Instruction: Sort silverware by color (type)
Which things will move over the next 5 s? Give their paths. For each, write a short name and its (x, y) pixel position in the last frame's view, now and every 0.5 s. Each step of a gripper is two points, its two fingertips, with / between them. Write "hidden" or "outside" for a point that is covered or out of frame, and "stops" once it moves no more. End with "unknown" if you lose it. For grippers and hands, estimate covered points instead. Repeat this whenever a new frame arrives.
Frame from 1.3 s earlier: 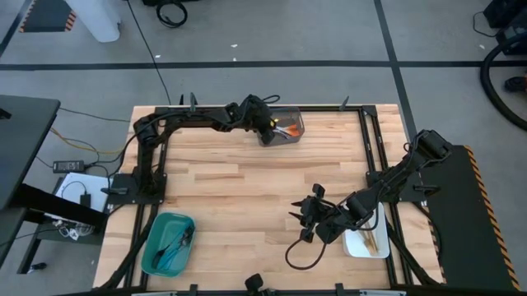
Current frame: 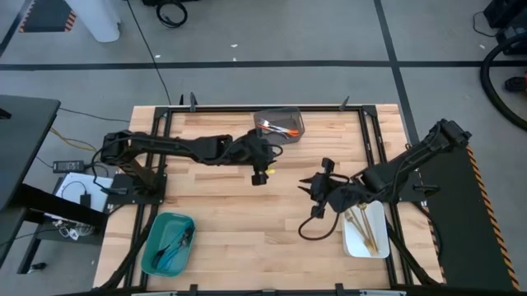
robot's left gripper: (275, 154)/(276, 160) (275, 172)/(276, 178) (267, 168)/(267, 175) (249, 149)/(250, 157) (232, 132)/(233, 140) (222, 142)/(221, 151) (221, 145)/(221, 152) (210, 152)/(210, 156) (203, 155)/(203, 159) stops
robot's right gripper: (298, 187)/(300, 182) (304, 174)/(305, 169) (314, 162)/(315, 157) (327, 148)/(328, 143) (344, 133)/(346, 128) (361, 134)/(361, 128) (378, 130)/(378, 125) (366, 139)/(366, 135) (355, 149)/(354, 145) (345, 156)/(345, 152) (339, 161)/(338, 157)

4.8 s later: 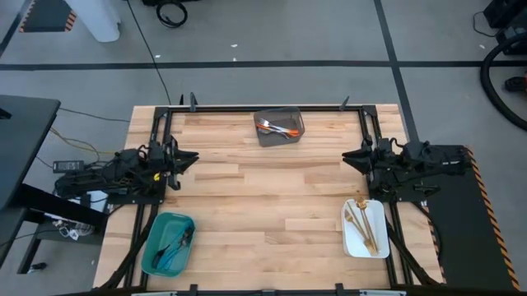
robot's right gripper: (342, 159)/(341, 155) (334, 164)/(333, 160) (331, 166)/(331, 162) (331, 158)/(332, 154) stops

